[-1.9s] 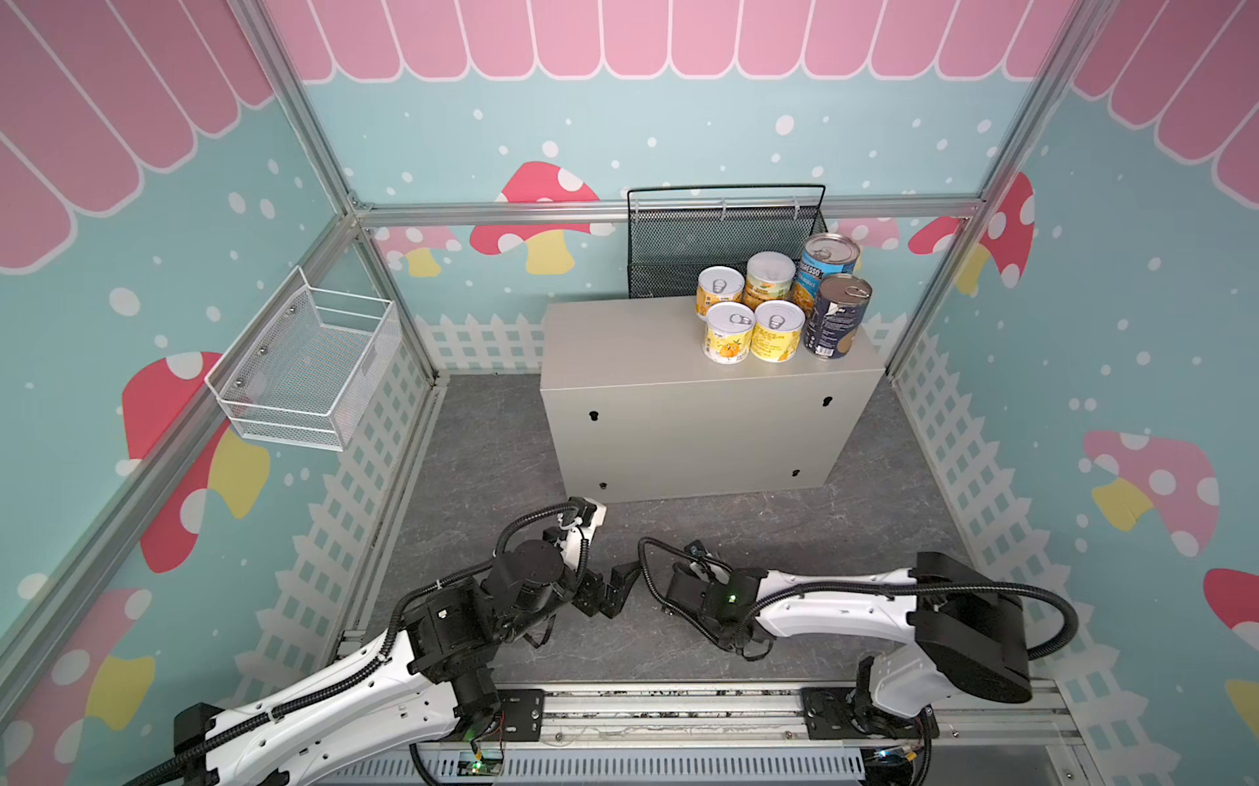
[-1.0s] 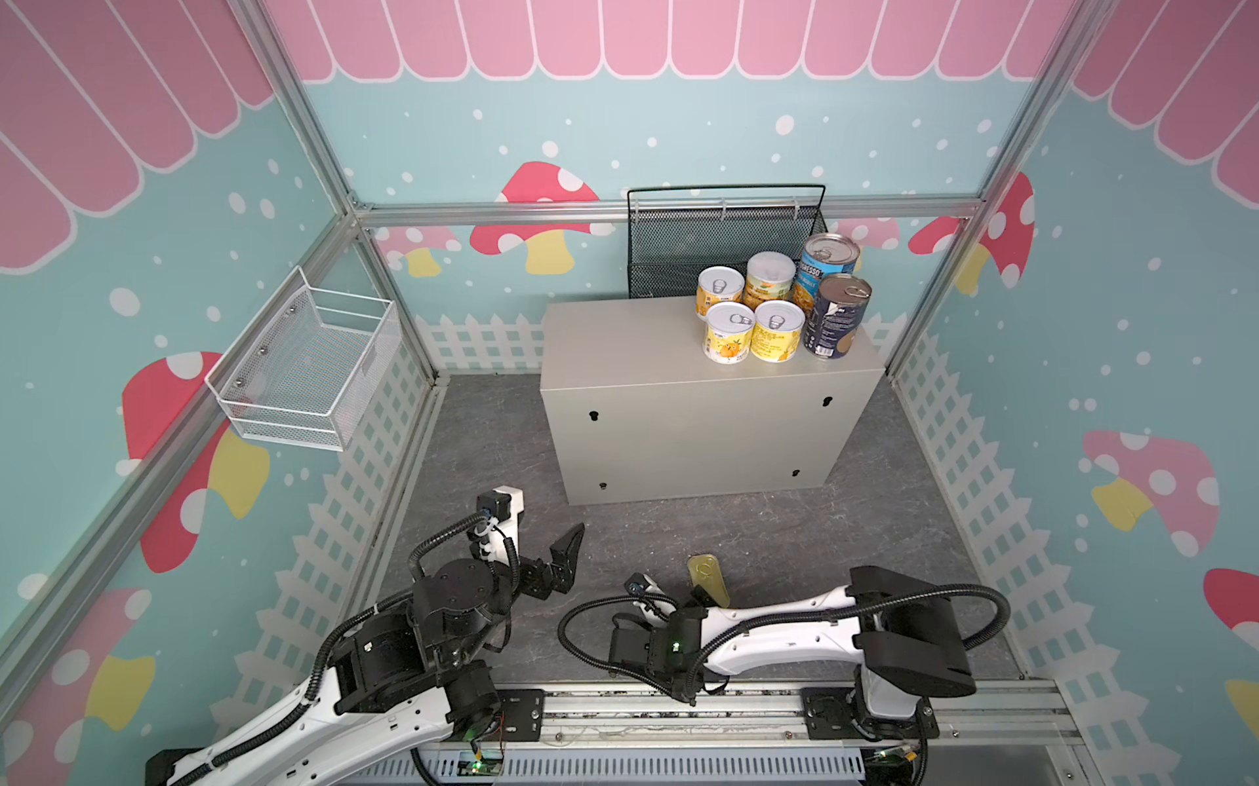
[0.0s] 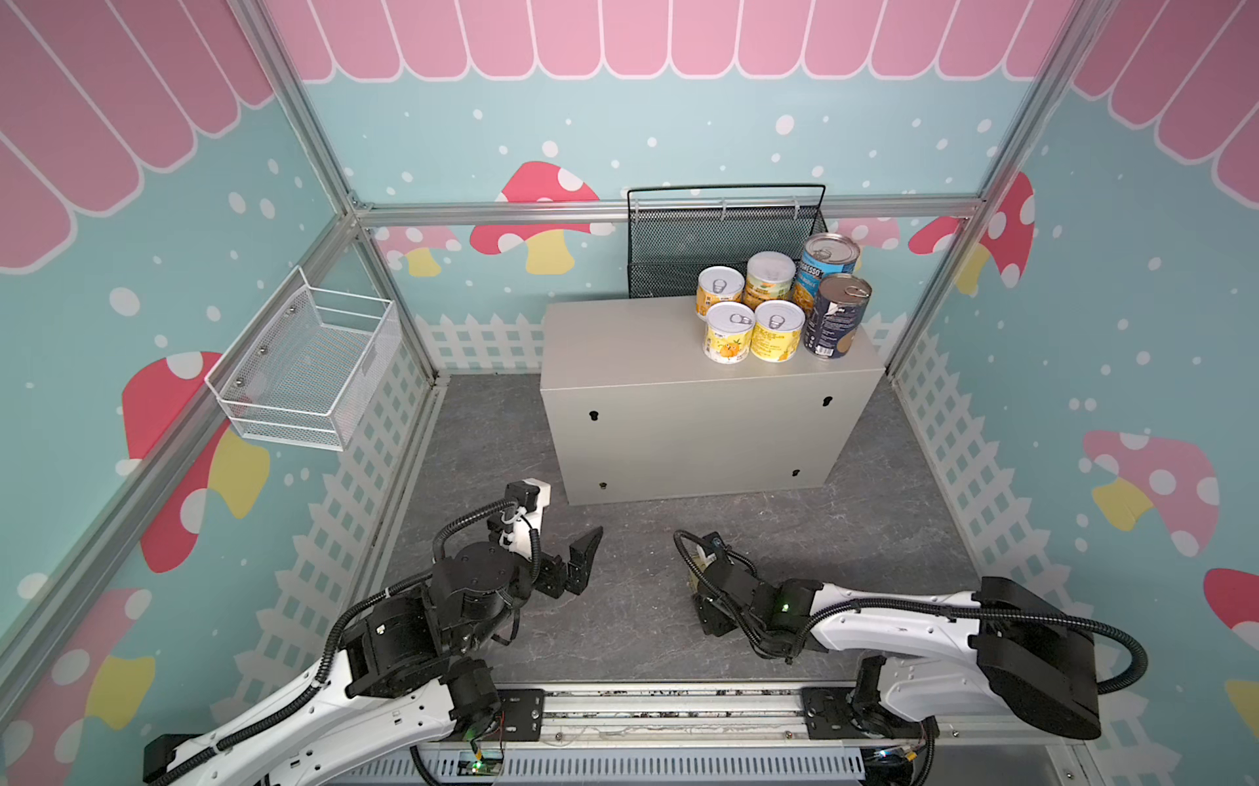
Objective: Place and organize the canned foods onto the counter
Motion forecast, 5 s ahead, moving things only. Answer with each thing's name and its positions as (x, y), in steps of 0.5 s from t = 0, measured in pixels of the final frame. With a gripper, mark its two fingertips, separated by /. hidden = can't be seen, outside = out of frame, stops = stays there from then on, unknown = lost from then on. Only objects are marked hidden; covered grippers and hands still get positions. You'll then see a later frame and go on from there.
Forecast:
blue rectangular Spam can with gold lid: (704, 580) (690, 588) (677, 625) (681, 637) (680, 639) (679, 641) (681, 631) (665, 525) (661, 367) (674, 322) (666, 307)
robot's left gripper: (546, 508)/(601, 530) (591, 521)/(634, 569) (630, 567)/(648, 635) (651, 597)/(658, 657) (659, 608)/(665, 665) (661, 620)/(665, 660) (660, 613)/(665, 645) (640, 515)/(656, 546) (637, 378)/(665, 395) (652, 327)/(682, 337) (648, 315)/(677, 322)
robot's right gripper: (694, 602)/(728, 586) (684, 611)/(701, 587) (680, 652)/(678, 615) (685, 665)/(679, 626) (687, 670)/(679, 631) (686, 670)/(677, 631) (690, 676)/(677, 610) (740, 604)/(762, 539) (771, 567)/(810, 525) (780, 566)/(819, 525) (786, 565)/(825, 524)

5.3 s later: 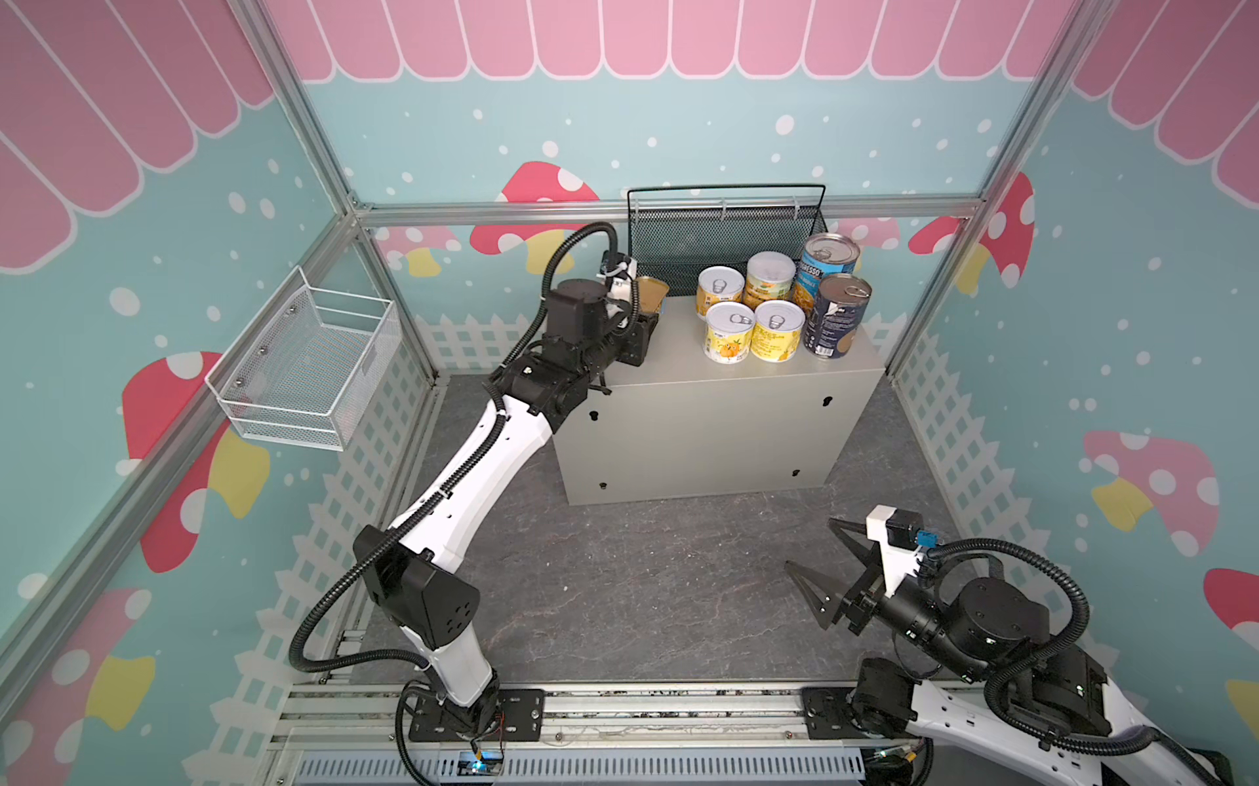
robot's right gripper: (787, 563)/(827, 523) (775, 562)/(817, 521) (755, 506)/(810, 470) (740, 493)/(797, 461) (745, 494)/(802, 462) (748, 499)/(804, 467) stops

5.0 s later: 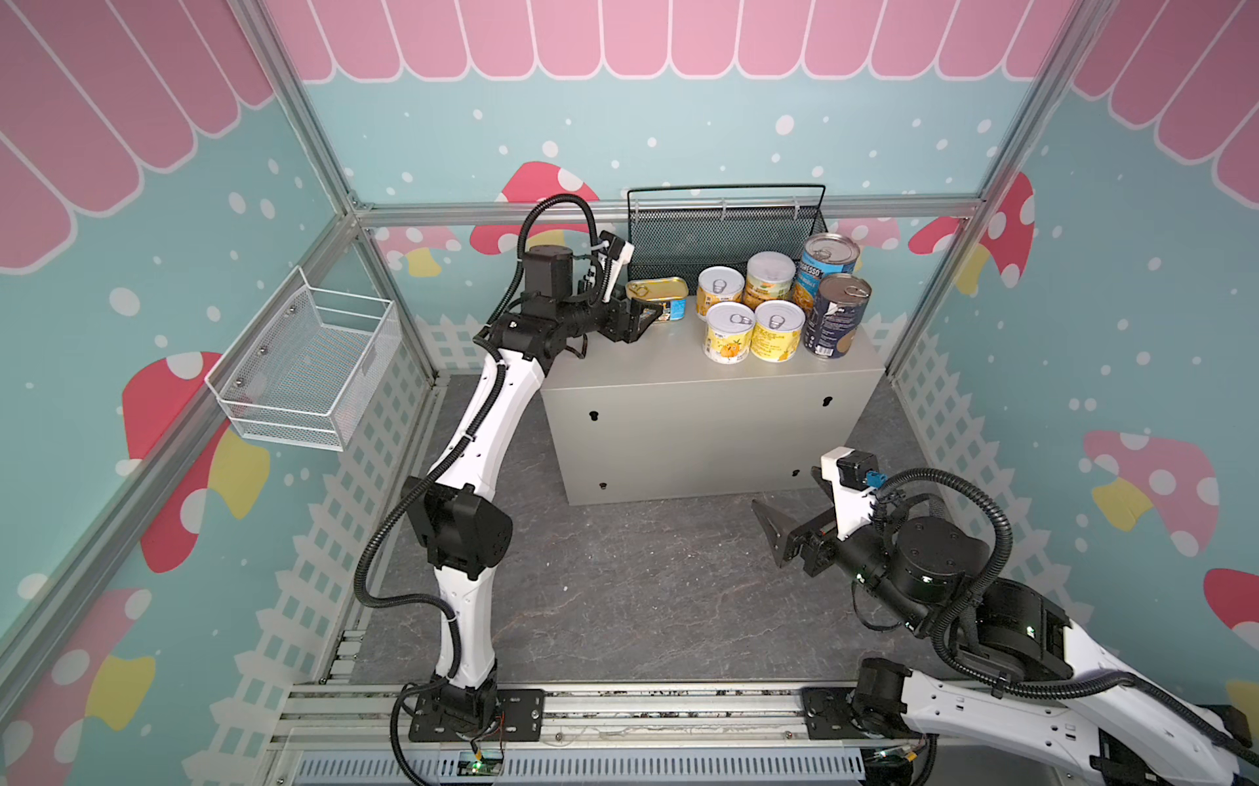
robot's left gripper: (629, 292)/(660, 309) (614, 262)/(649, 271) (606, 272)/(637, 270) (606, 273)/(635, 268) (615, 283)/(642, 277) (617, 287)/(640, 281) (620, 287)/(643, 281) (626, 286)/(649, 280) (628, 284)/(650, 278) (625, 287)/(657, 280) (626, 290)/(660, 283)

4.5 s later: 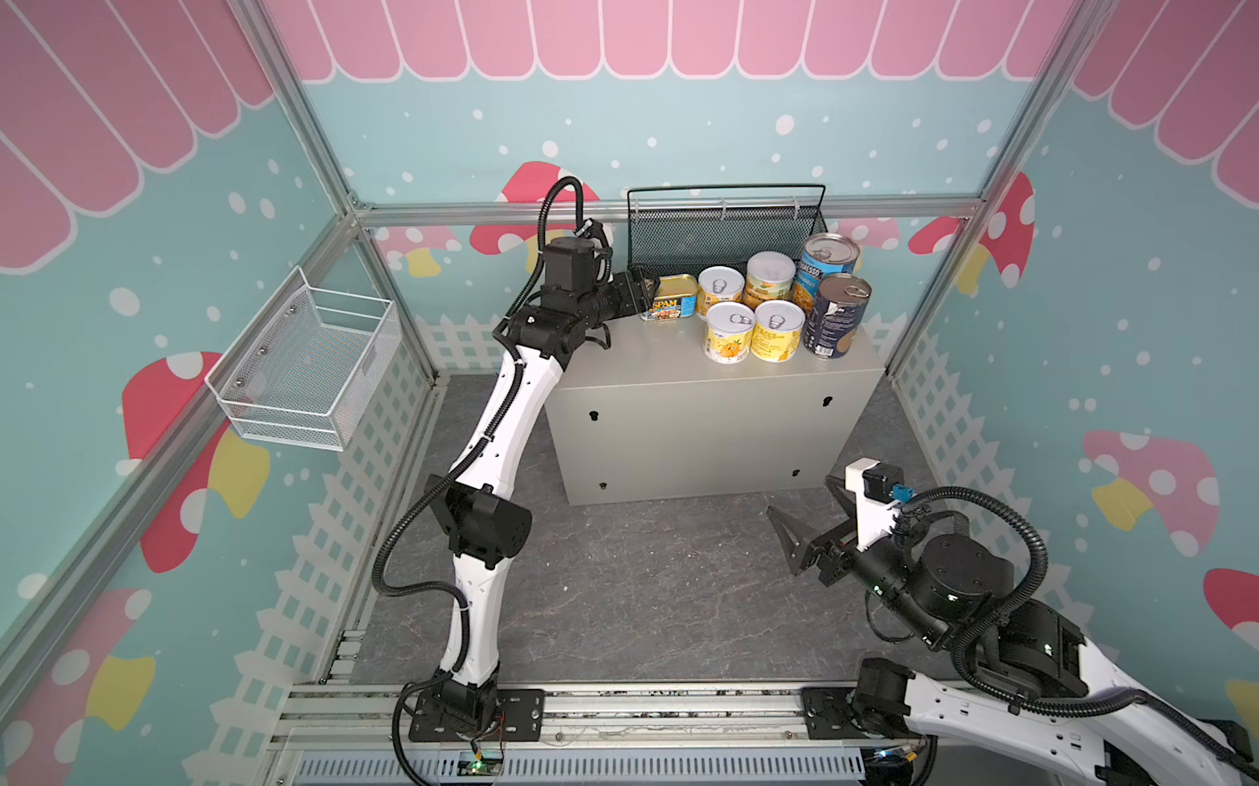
robot's left gripper: (625, 287)/(657, 280) (626, 290)/(660, 283) (626, 295)/(662, 288) (615, 296)/(652, 289) (626, 297)/(664, 292) (634, 297)/(671, 292) (637, 298)/(673, 292) (637, 297)/(674, 292) (638, 297)/(674, 292) (637, 297)/(677, 292) (559, 309)/(606, 298)
robot's right gripper: (769, 509)/(823, 480) (765, 509)/(819, 480) (762, 510)/(816, 481) (760, 510)/(815, 481) (759, 509)/(813, 480) (761, 509)/(816, 481) (763, 511)/(817, 482) (763, 511)/(817, 483) (764, 511)/(818, 482) (765, 511)/(819, 483) (737, 496)/(795, 467)

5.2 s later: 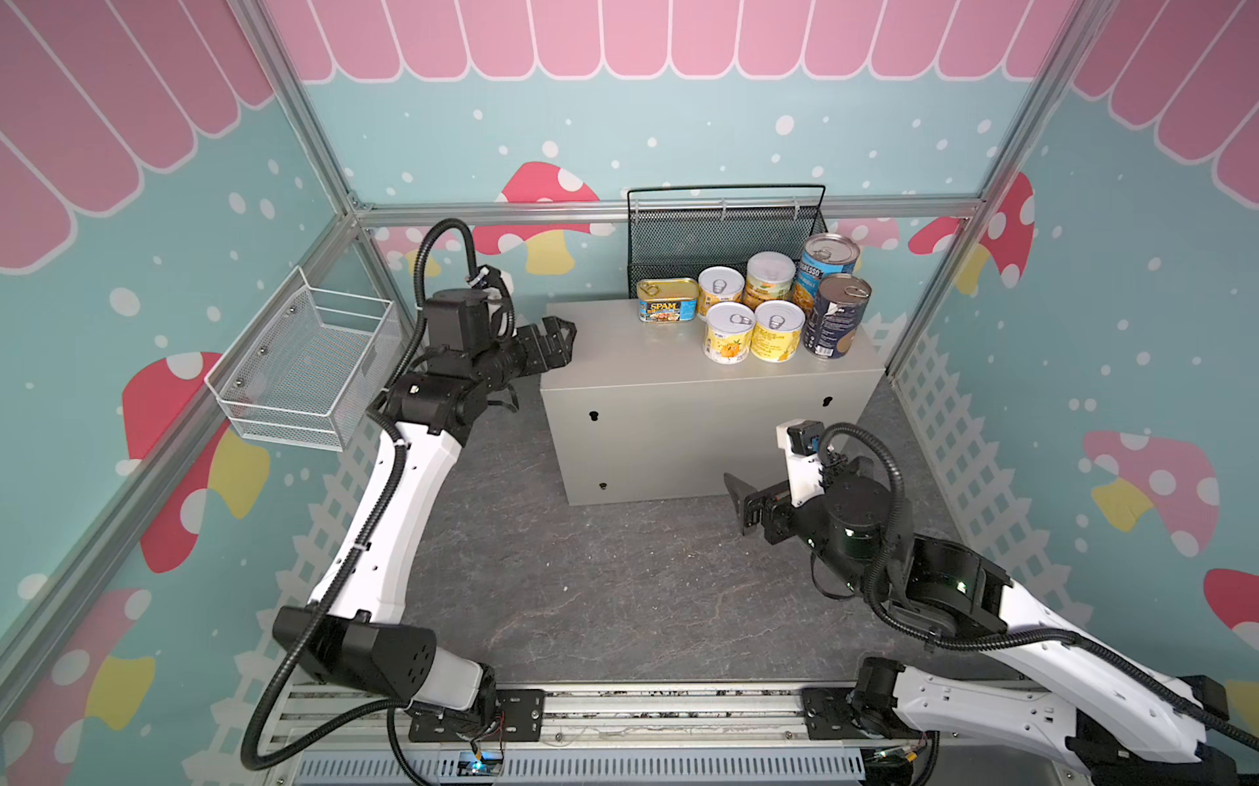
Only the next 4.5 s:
robot's left gripper: (522, 339)/(573, 328) (457, 427)/(514, 411) (468, 500)/(520, 481) (457, 503)/(509, 489) (475, 486)/(526, 480) (490, 467)/(538, 465) stops
robot's right gripper: (728, 476)/(788, 452) (783, 475)/(839, 485) (846, 496)/(898, 520) (856, 509)/(902, 533) (866, 483)/(913, 505) (845, 460)/(894, 475) (840, 466)/(892, 479) (821, 478)/(874, 482) stops

